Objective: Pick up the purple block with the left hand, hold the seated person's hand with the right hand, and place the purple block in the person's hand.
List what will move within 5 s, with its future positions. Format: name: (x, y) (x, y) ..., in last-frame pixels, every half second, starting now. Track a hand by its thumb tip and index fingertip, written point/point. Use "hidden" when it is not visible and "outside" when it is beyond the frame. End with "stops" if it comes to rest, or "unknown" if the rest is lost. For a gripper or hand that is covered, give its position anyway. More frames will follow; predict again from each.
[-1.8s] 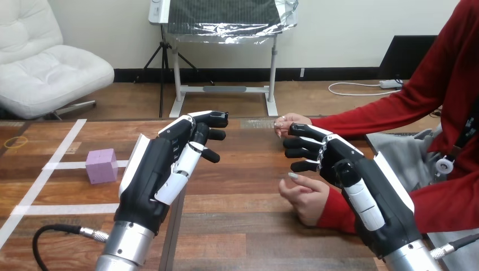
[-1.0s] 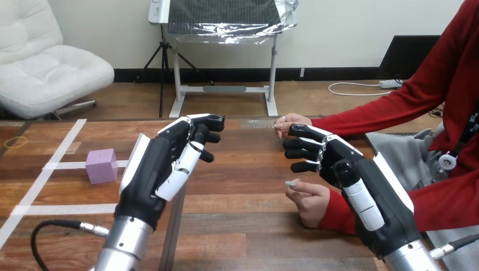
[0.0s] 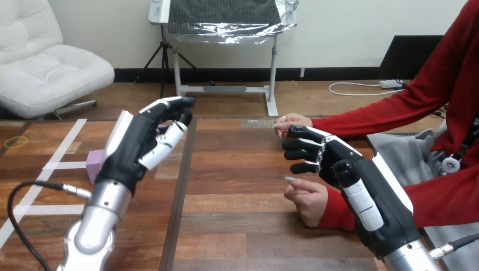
left robot hand: (189, 112)/(195, 102) (180, 108)/(180, 98) (172, 116)/(165, 106) (164, 125)/(152, 113) (155, 130)/(142, 117) (146, 130)/(130, 118) (135, 135)/(117, 120) (132, 138)/(112, 119) (134, 144)/(110, 122) (136, 150)/(108, 125) (138, 156)/(106, 130)

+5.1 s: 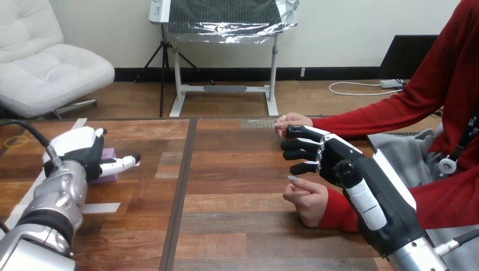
purple block: (102, 166) (102, 166) (102, 166) (102, 167) (103, 167) (104, 169) (105, 170) (108, 175) (109, 177) stops
left robot hand: (139, 157)/(106, 132) (143, 162)/(109, 140) (145, 165)/(112, 147) (146, 166)/(112, 149) (145, 165)/(113, 151) (144, 163)/(114, 151) (143, 161)/(115, 151) (140, 162)/(118, 155) (138, 163)/(119, 157) (138, 162)/(118, 153) (136, 158)/(118, 148)
right robot hand: (341, 164)/(287, 131) (344, 164)/(287, 130) (347, 164)/(287, 130) (347, 164)/(286, 131) (349, 164)/(286, 131) (350, 164)/(286, 130) (351, 163)/(287, 129) stops

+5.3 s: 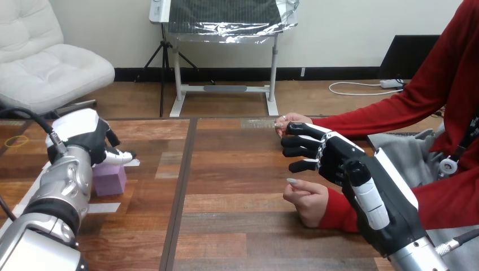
left robot hand: (135, 155)/(118, 144) (136, 150)/(121, 146) (137, 146)/(121, 144) (139, 141)/(119, 139) (142, 141)/(118, 132) (146, 149)/(120, 131) (150, 158)/(122, 129) (151, 170)/(122, 135) (151, 173)/(120, 140) (150, 174)/(118, 142) (148, 176)/(118, 143)

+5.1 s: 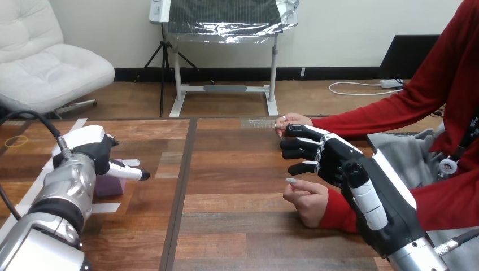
left robot hand: (148, 177)/(117, 143) (147, 186)/(118, 150) (144, 198)/(120, 158) (137, 197)/(120, 159) (129, 195)/(120, 161) (121, 194)/(117, 161) (119, 193)/(115, 161) (122, 189)/(113, 159) (125, 186)/(112, 156) (128, 184)/(112, 154) (129, 183)/(113, 153)

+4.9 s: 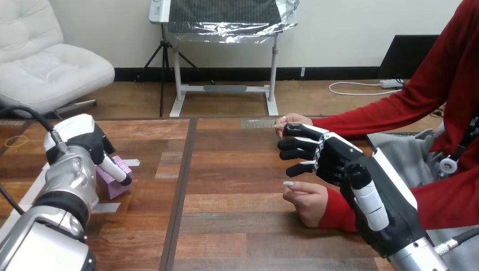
purple block: (114, 177) (113, 179) (113, 180) (115, 180) (117, 179) (118, 179) (118, 180) (121, 180) (129, 175) (140, 162) (154, 142)
left robot hand: (129, 183)/(114, 153) (129, 184)/(112, 153) (128, 185)/(111, 153) (130, 184)/(112, 153) (133, 182)/(114, 152) (134, 183)/(115, 151) (135, 183)/(115, 150) (138, 183)/(115, 147) (144, 178)/(122, 144) (153, 165)/(132, 136) (166, 144)/(147, 124)

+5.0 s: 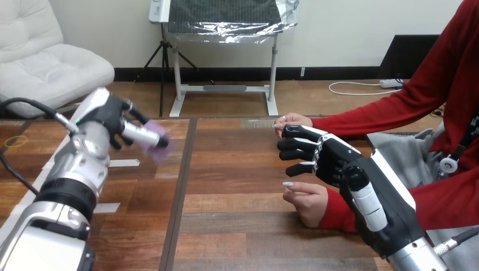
purple block: (155, 141) (164, 126) (164, 130) (165, 134) (168, 137) (175, 142) (177, 143) (177, 141) (177, 139) stops
left robot hand: (167, 143)/(147, 123) (176, 128)/(155, 108) (175, 132)/(153, 112) (175, 136)/(152, 116) (178, 140)/(156, 120) (184, 145)/(161, 123) (186, 147)/(162, 125) (185, 145)/(161, 123) (185, 143)/(160, 121) stops
right robot hand: (350, 168)/(283, 131) (347, 167)/(283, 131) (339, 168)/(284, 134) (331, 169)/(285, 136) (321, 172)/(286, 139) (304, 177)/(290, 138) (302, 176)/(301, 128) (308, 171)/(312, 122) (317, 173)/(323, 125) (327, 186)/(331, 140) (332, 195)/(332, 150)

